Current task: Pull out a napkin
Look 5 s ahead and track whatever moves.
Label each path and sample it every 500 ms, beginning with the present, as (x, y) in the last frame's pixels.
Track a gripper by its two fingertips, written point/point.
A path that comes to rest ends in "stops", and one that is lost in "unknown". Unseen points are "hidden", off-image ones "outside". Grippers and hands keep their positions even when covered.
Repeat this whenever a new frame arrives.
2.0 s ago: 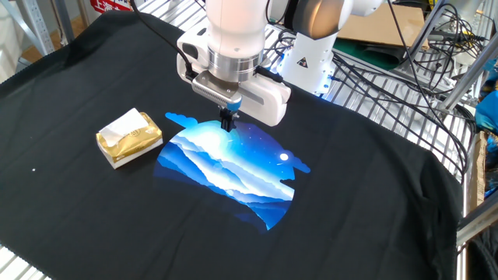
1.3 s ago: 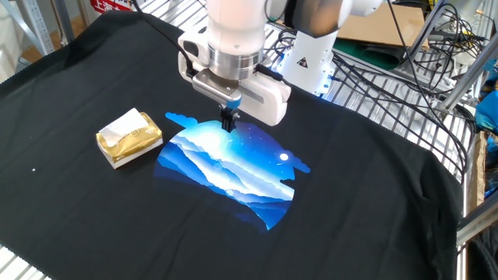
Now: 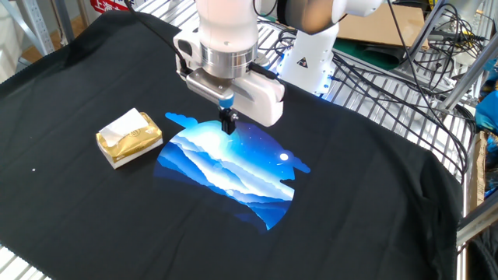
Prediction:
gripper: (229, 131)/(229, 131) (224, 133)/(224, 133) (216, 135)/(216, 135) (207, 137)/(207, 137) (182, 132)/(182, 132) (155, 126)/(155, 126) (140, 121)/(140, 121) (137, 115)/(137, 115) stops

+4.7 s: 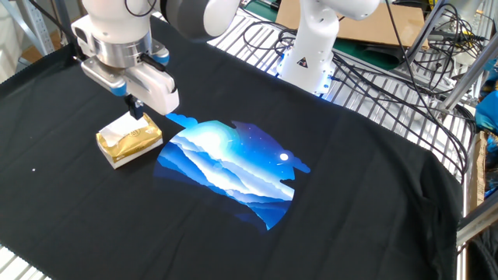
gripper: (138, 117)/(138, 117) (137, 117)/(137, 117) (137, 118)/(137, 118) (139, 120)/(139, 120) (141, 118)/(141, 118) (143, 119)/(143, 119) (136, 123)/(136, 123) (121, 123)/(121, 123) (100, 116)/(100, 116) (78, 107)/(78, 107) (70, 105)/(70, 105)

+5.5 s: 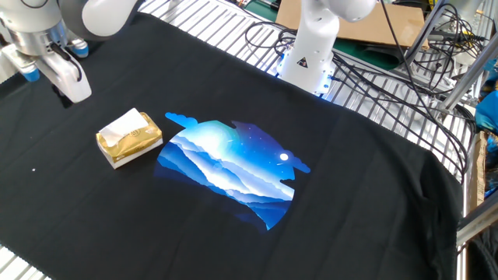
gripper: (68, 105)/(68, 105) (76, 103)/(76, 103) (94, 95)/(94, 95) (96, 95)/(96, 95) (96, 95)/(96, 95) (104, 96)/(104, 96) (105, 97)/(105, 97) (106, 96)/(106, 96) (107, 96)/(107, 96) (108, 106)/(108, 106) (111, 113)/(111, 113)

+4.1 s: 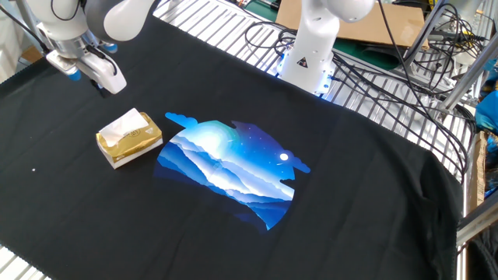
gripper: (107, 96)/(107, 96) (108, 106)/(108, 106) (111, 113)/(111, 113) (112, 113)/(112, 113) (109, 116)/(109, 116) (109, 116)/(109, 116) (109, 116)/(109, 116) (109, 116)/(109, 116) (100, 111)/(119, 127) stops

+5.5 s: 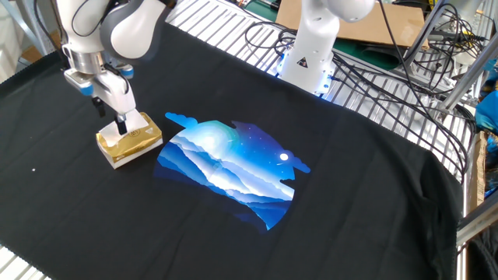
gripper: (105, 118)/(124, 133) (104, 121)/(123, 136) (102, 121)/(122, 136) (105, 125)/(125, 140) (105, 126)/(125, 141) (103, 126)/(123, 141) (103, 126)/(122, 142) (103, 127)/(123, 143) (103, 127)/(123, 143) (103, 127)/(123, 143) (111, 134)/(111, 134)

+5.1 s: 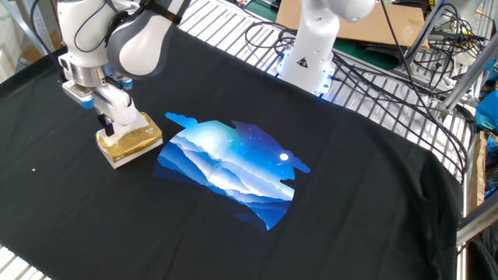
white napkin: (122, 126) (121, 124) (121, 122) (120, 119) (119, 118) (119, 116) (115, 113) (114, 110) (115, 107) (115, 104) (116, 100)
gold tissue pack: (129, 140) (129, 140) (129, 140) (127, 139) (126, 138) (124, 136) (116, 134) (113, 131) (113, 130) (114, 128) (115, 127)
gripper: (111, 134)/(111, 134) (108, 132)/(108, 132) (107, 128)/(107, 128) (106, 124)/(106, 124) (104, 119)/(104, 119) (105, 117)/(105, 117) (101, 109)/(101, 109) (100, 104)/(100, 104) (103, 104)/(103, 104) (105, 97)/(105, 97) (102, 96)/(102, 96)

